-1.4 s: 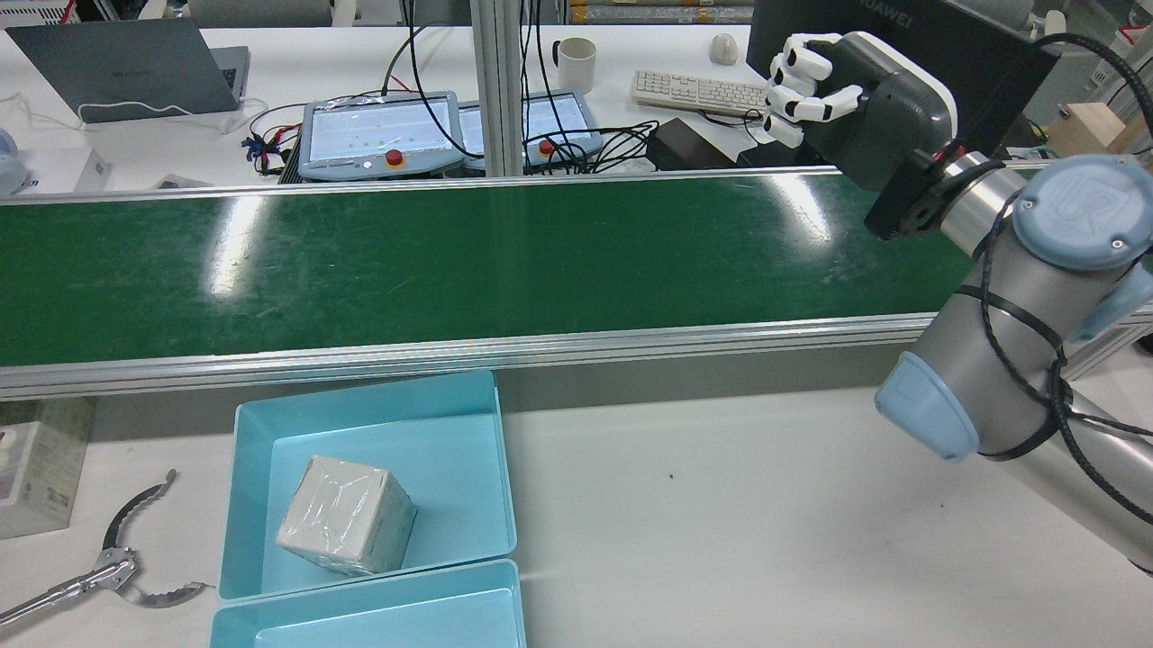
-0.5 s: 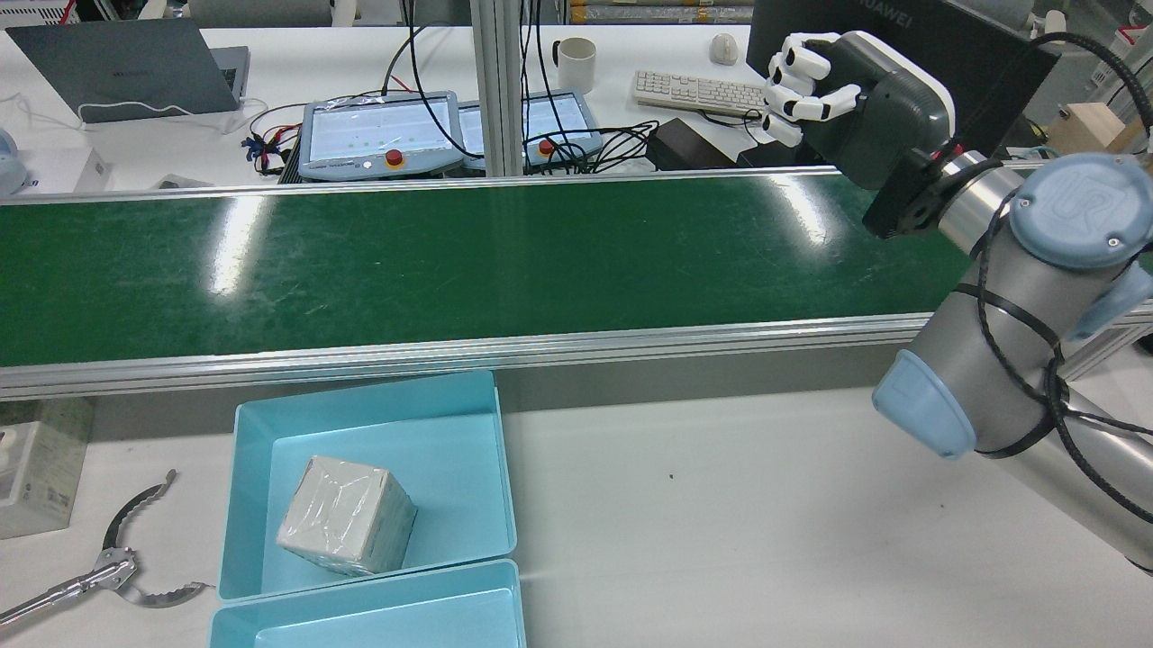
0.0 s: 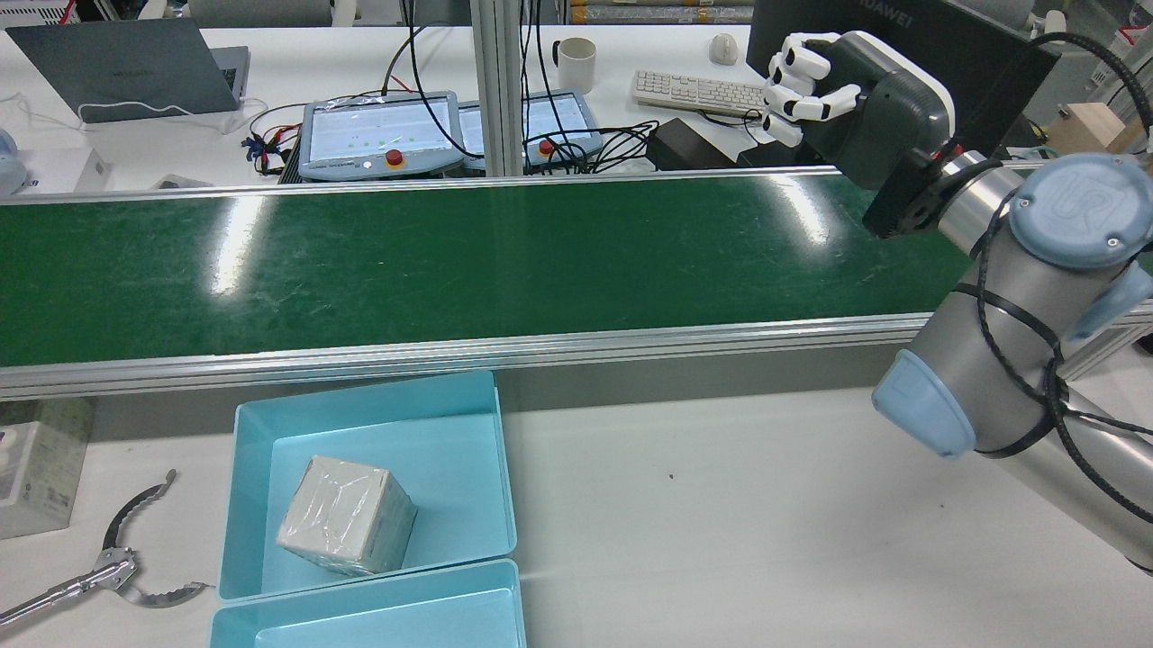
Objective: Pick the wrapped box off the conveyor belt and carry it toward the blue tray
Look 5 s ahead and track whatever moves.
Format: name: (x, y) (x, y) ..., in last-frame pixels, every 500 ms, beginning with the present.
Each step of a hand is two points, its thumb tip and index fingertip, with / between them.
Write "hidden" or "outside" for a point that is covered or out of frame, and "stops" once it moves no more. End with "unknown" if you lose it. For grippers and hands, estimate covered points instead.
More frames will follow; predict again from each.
tall white wrapped box with barcode: hidden hidden hidden hidden hidden (0, 252) (2, 247) (4, 239) (17, 231) (37, 228) (55, 227)
white and black robot hand: (767, 94)/(775, 68) (767, 89)/(773, 64) (766, 85)/(772, 60) (766, 81)/(771, 56) (762, 80)/(767, 56) (755, 89)/(760, 64) (749, 98)/(754, 71) (745, 101)/(751, 73) (731, 96)/(738, 67) (739, 94)/(745, 67) (770, 75)/(779, 50)

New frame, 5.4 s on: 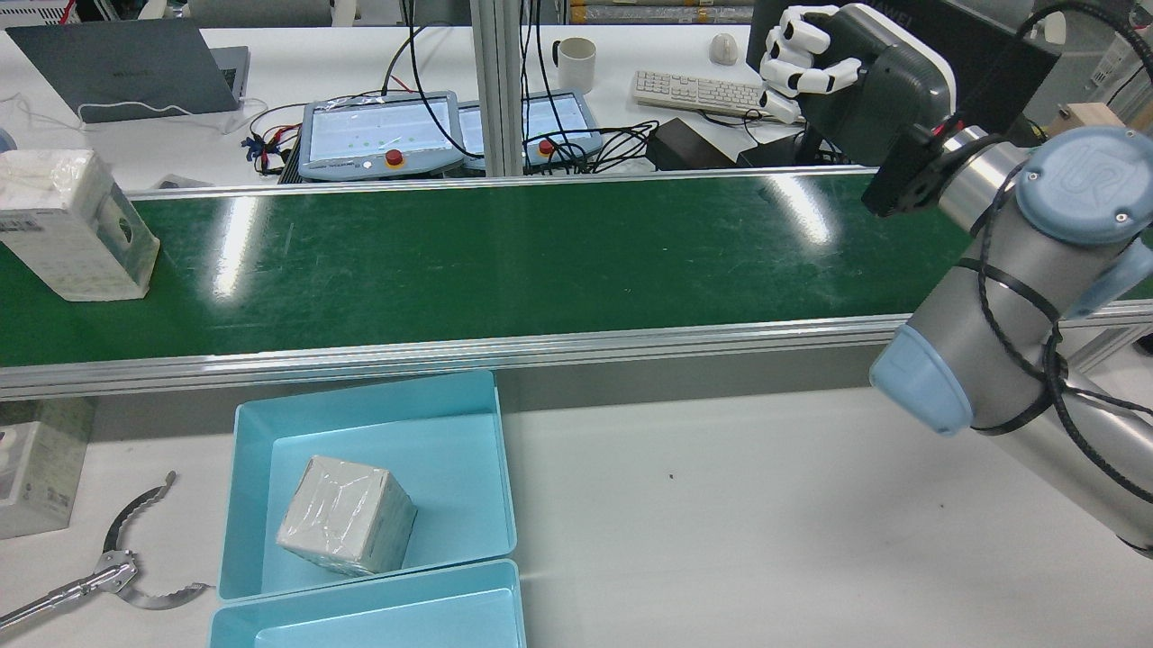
tall white wrapped box with barcode: (76, 225) (94, 223) (129, 222) (163, 221) (198, 220) (217, 218) (247, 217) (276, 216) (304, 215) (326, 214) (353, 213)
white and black robot hand: (764, 68)/(773, 43) (744, 74)/(753, 49) (695, 113)/(698, 65) (646, 152)/(643, 81) (596, 191)/(587, 97) (590, 192)/(581, 96) (587, 191)/(579, 96) (591, 190)/(584, 98) (594, 191)/(587, 100) (593, 188)/(586, 100) (584, 189)/(577, 102)

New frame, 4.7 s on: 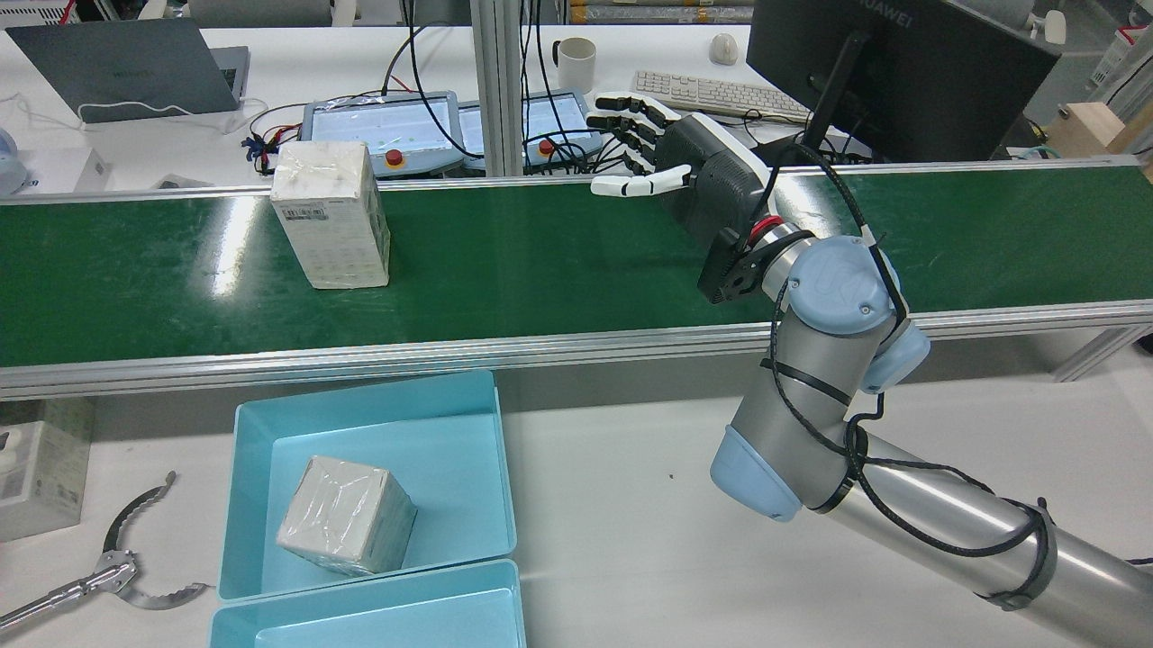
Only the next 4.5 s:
tall white wrapped box with barcode: (331, 214) (367, 212) (402, 211) (443, 209) (449, 209) (474, 207) (499, 205) (503, 211) (474, 293) (450, 365)
white and black robot hand: (593, 185)/(585, 99) (577, 192)/(571, 104) (562, 198)/(557, 110) (521, 196)/(521, 110) (517, 198)/(517, 110) (495, 208)/(500, 124) (474, 218)/(483, 139) (494, 247)/(499, 146) (467, 347)/(476, 200) (429, 403)/(443, 281)

